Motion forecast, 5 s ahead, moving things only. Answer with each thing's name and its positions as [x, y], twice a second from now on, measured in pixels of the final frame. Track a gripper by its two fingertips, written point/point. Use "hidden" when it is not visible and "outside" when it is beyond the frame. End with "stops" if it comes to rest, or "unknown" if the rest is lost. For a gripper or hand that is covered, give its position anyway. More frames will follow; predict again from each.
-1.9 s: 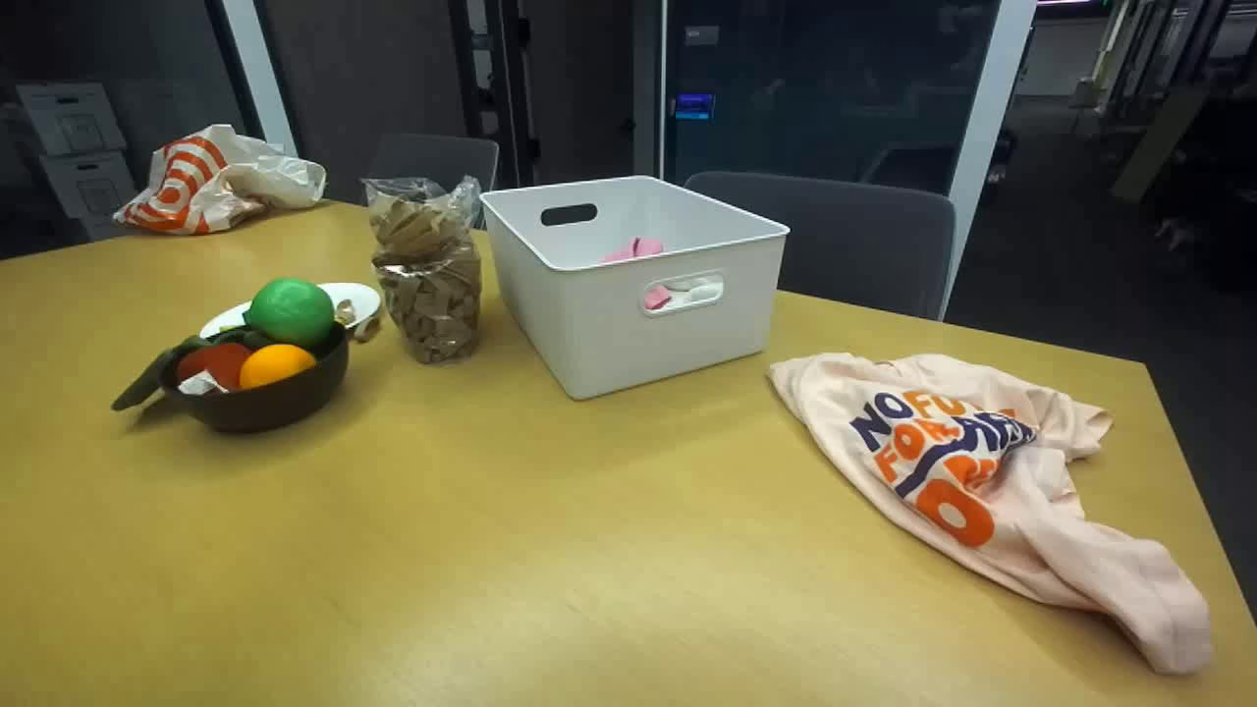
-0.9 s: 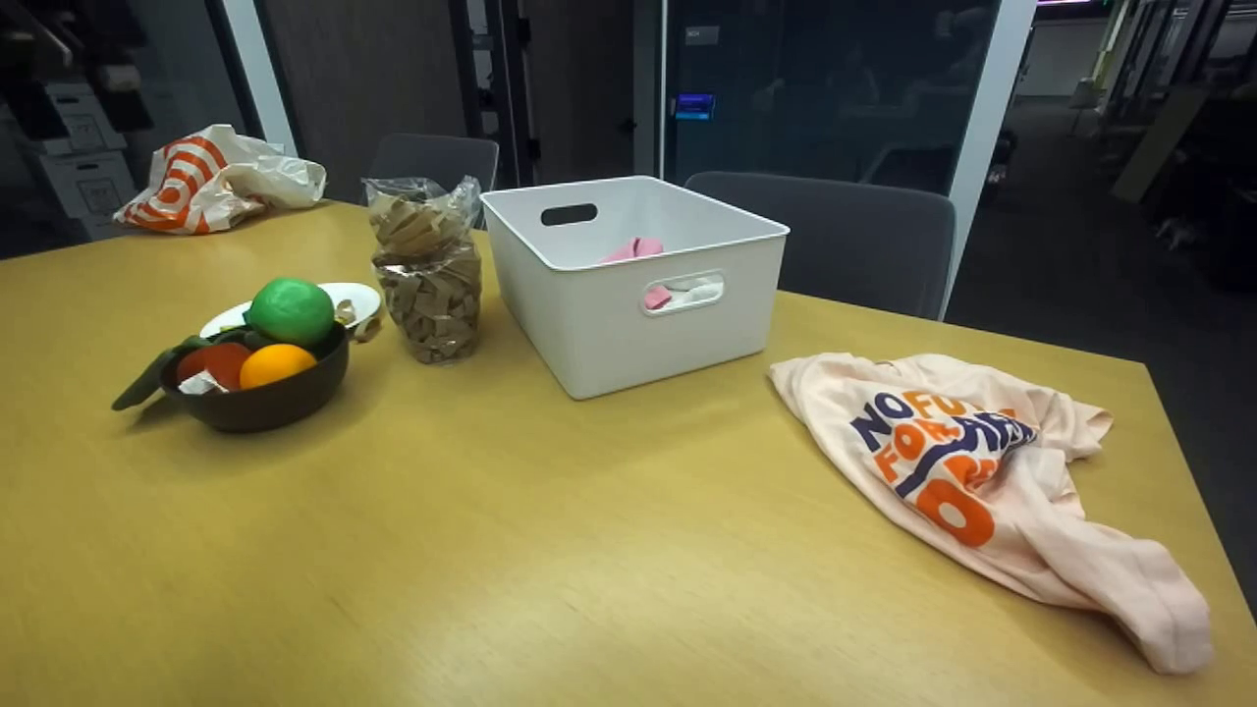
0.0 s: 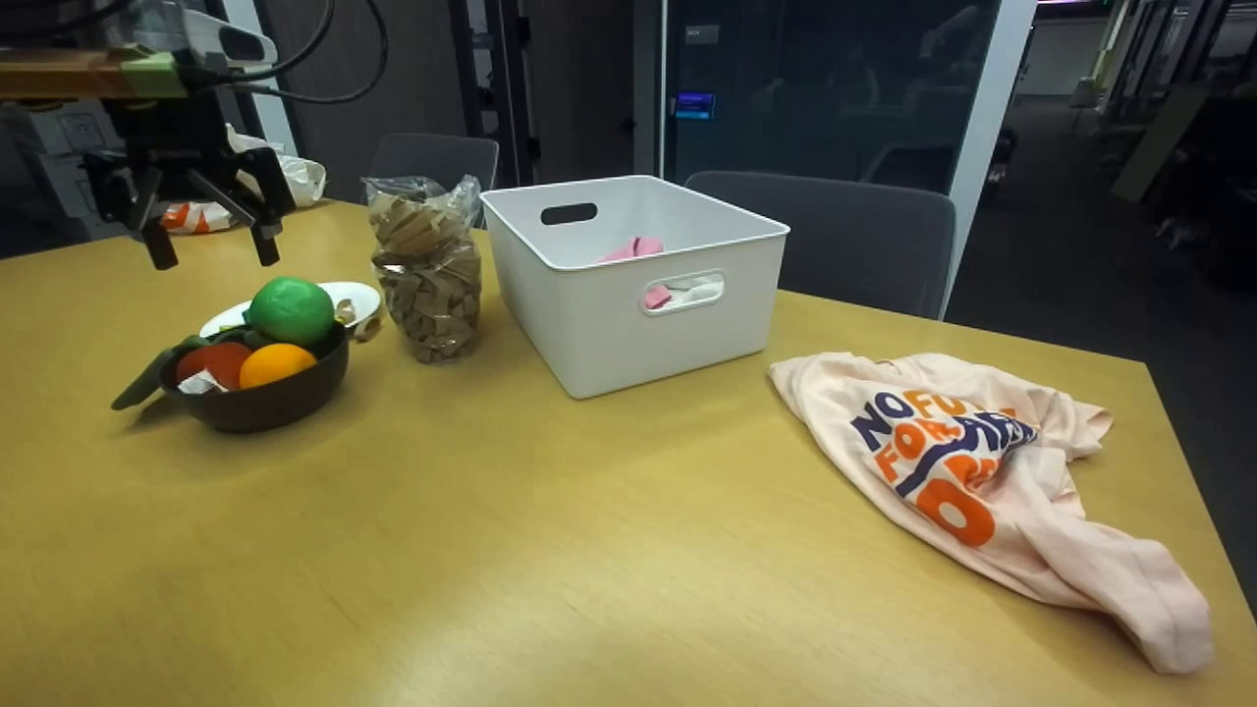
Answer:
green apple: [291, 314] [291, 314] [291, 314] [291, 314] [294, 316] [293, 298] [377, 291] [413, 350] [425, 405] [393, 418] [393, 418]
gripper: [269, 263]/[174, 268] [266, 277]/[170, 281] [278, 295]/[187, 303] [314, 308]/[231, 318] [330, 309]/[261, 321] [328, 298]/[259, 304] [406, 288]/[343, 284] [475, 369]/[421, 358] [483, 356]/[427, 341] [370, 298]/[304, 284] [279, 316]/[200, 312]

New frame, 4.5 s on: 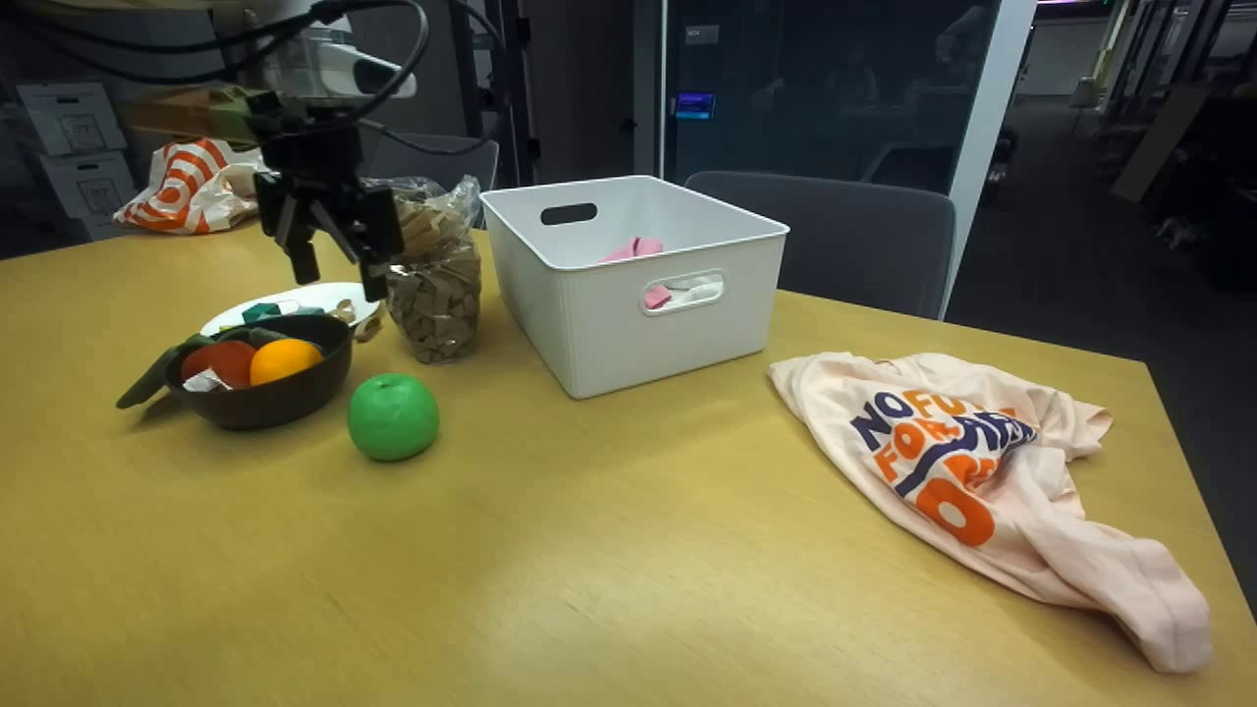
orange: [287, 371] [286, 368] [285, 366] [286, 363] [296, 353] [294, 352] [293, 353] [291, 355] [292, 355] [291, 354] [342, 358]
gripper: [379, 300]/[314, 285] [280, 314]/[201, 309] [285, 355]/[206, 353] [289, 371]/[211, 368] [296, 350]/[226, 345] [285, 331]/[228, 313] [308, 326]/[267, 312] [302, 347]/[263, 335] [301, 358]/[265, 346] [298, 359]/[268, 348] [295, 308]/[263, 298]

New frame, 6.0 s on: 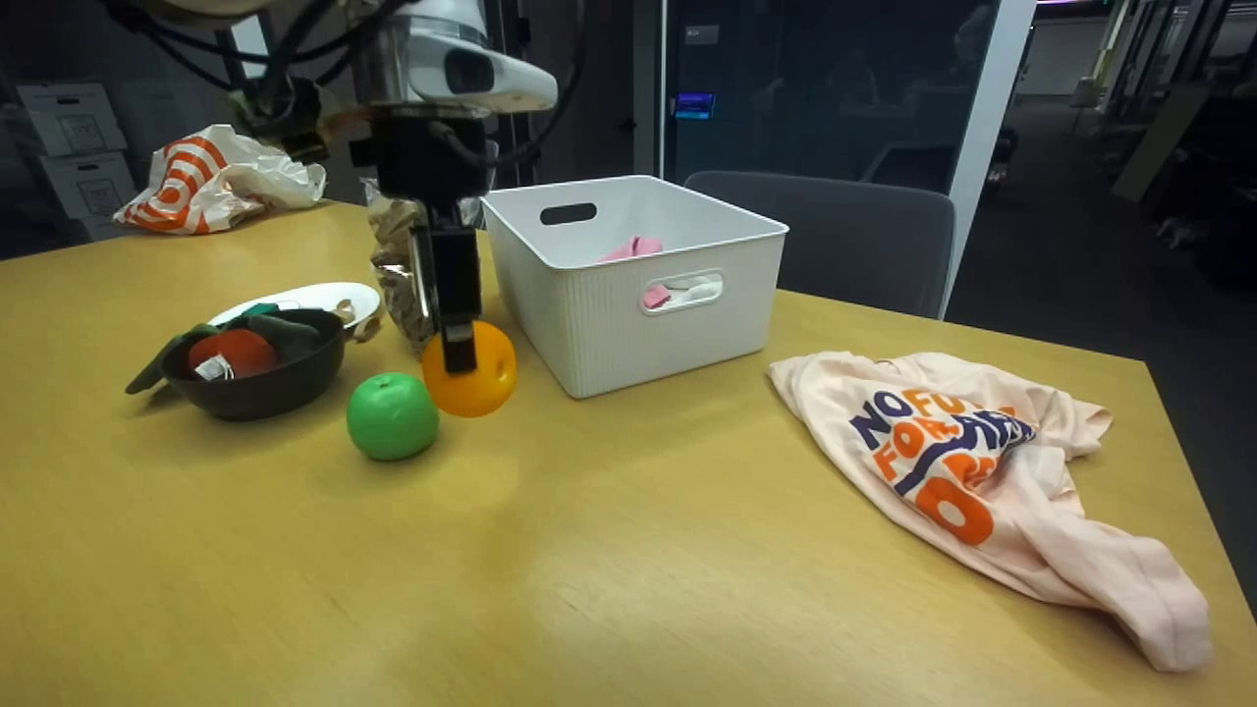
orange: [469, 369] [476, 397] [483, 424] [490, 451] [489, 446] [465, 440] [462, 432] stops
red plush radish with green leaves: [230, 352] [230, 352] [230, 352] [230, 352] [230, 352] [235, 350] [251, 344] [277, 317] [304, 226] [413, 211] [477, 401]
black bowl: [253, 363] [253, 363] [253, 363] [253, 363] [253, 363] [253, 363] [277, 361] [290, 361] stops
gripper: [465, 370]/[451, 348] [483, 419]/[469, 386] [412, 293]/[387, 266] [260, 300]/[213, 280] [260, 341]/[198, 336] [293, 361]/[231, 359] [286, 363]/[260, 362] [278, 332]/[272, 331] [309, 216]/[303, 216] [409, 179]/[404, 182] [474, 404]/[470, 402]

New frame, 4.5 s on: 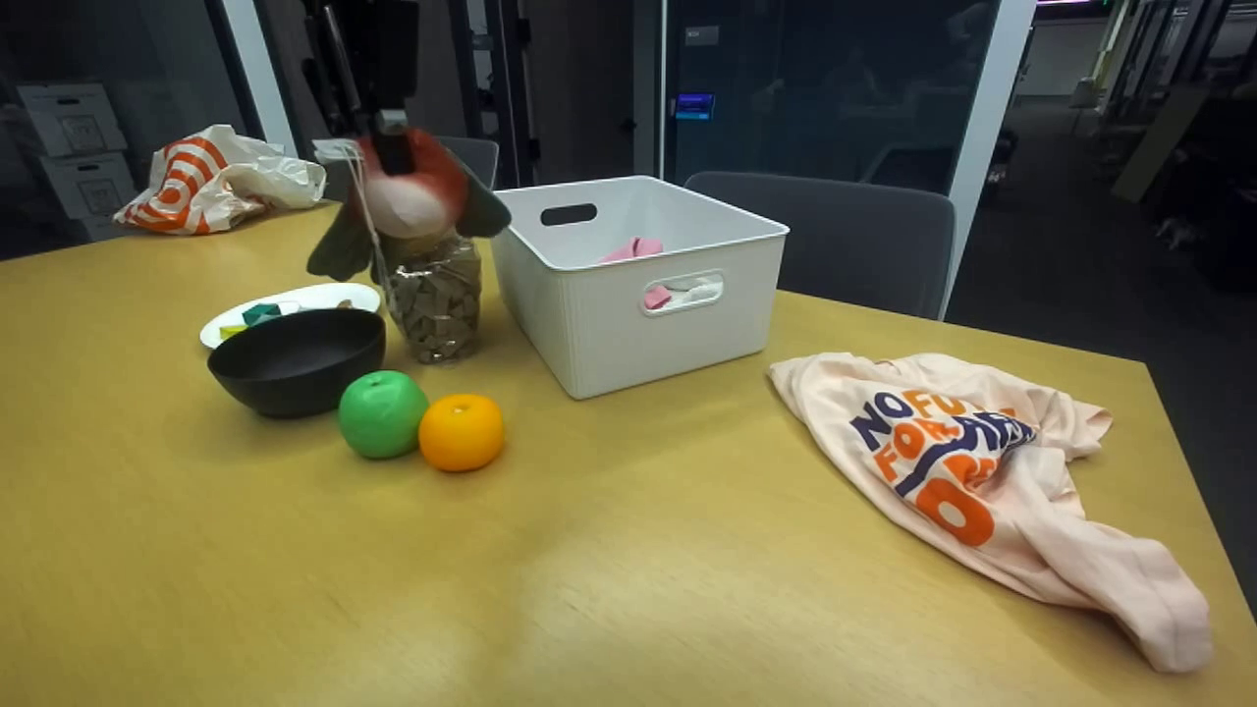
red plush radish with green leaves: [409, 198] [473, 388] [487, 456] [509, 441] stops
gripper: [402, 171]/[397, 174] [472, 391]/[468, 389] [493, 489]/[486, 483] [515, 359]/[490, 353] [435, 161]/[399, 166] [418, 145]/[373, 141] [396, 177]/[350, 158] [402, 214]/[361, 186] [428, 204]/[398, 164] [439, 212]/[415, 167] [434, 227]/[414, 182]

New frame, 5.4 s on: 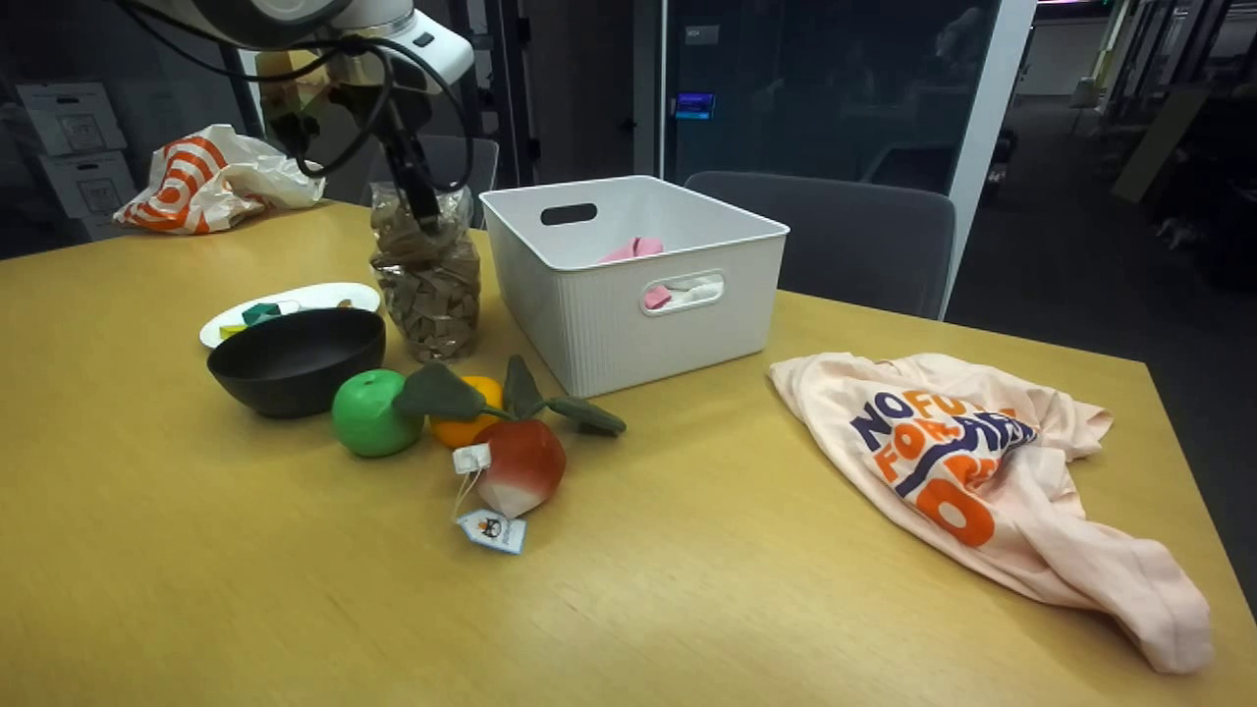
bunch of tan rubber bands: [411, 232] [408, 239] [401, 238] [401, 226] [403, 188] [405, 140] [383, 119] [295, 168] [267, 273] [296, 326] [312, 361]
gripper: [432, 234]/[414, 191] [423, 246]/[405, 211] [412, 245]/[401, 228] [407, 227]/[406, 224] [407, 185]/[405, 181] [414, 117]/[412, 113] [391, 92]/[389, 89] [299, 149]/[297, 146] [272, 261]/[270, 259] [298, 315]/[294, 312] [321, 322]/[292, 301]

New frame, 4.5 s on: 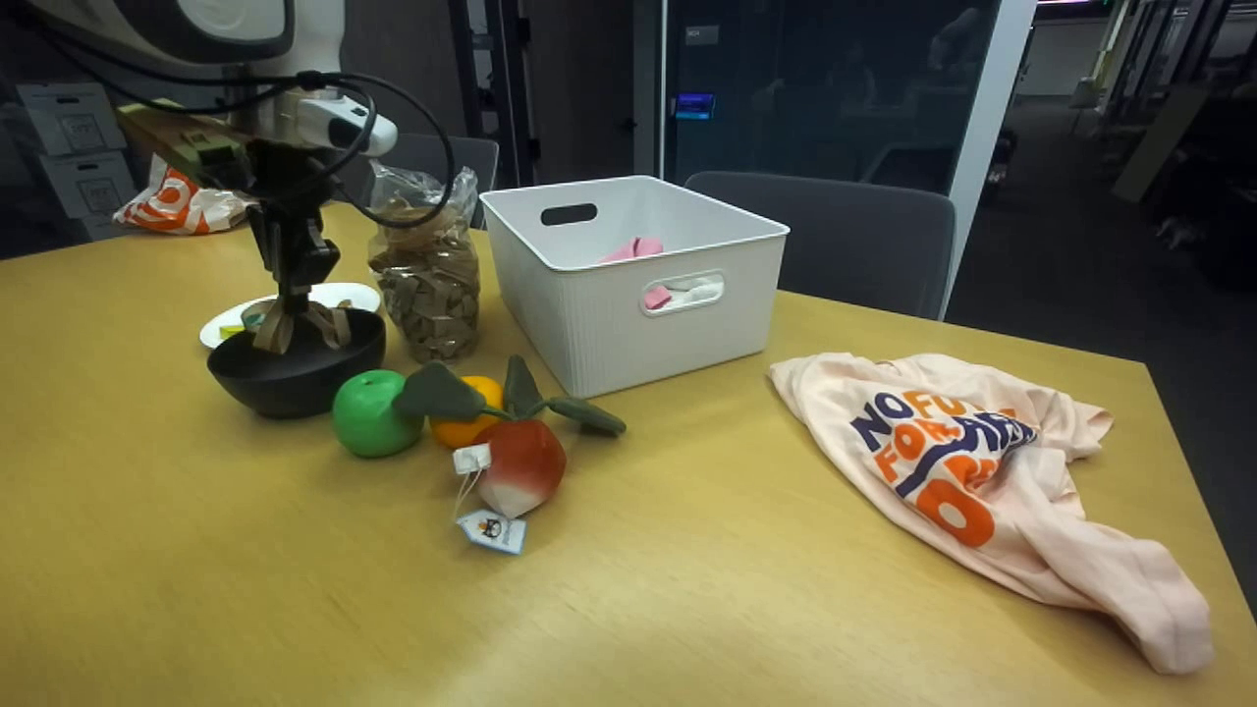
bunch of tan rubber bands: [295, 324] [311, 358] stops
teal block: [267, 312] [267, 312] [267, 312] [267, 312] [267, 312] [267, 312] [267, 312] [267, 312] [267, 312] [276, 300] [291, 278]
gripper: [296, 313]/[293, 310] [320, 324]/[292, 303] [316, 297]/[265, 274] [299, 289]/[242, 276] [291, 293]/[232, 285] [296, 308]/[236, 305] [293, 315]/[233, 312] [296, 317]/[237, 315] [291, 326]/[248, 323] [283, 322]/[256, 320] [295, 280]/[269, 277]

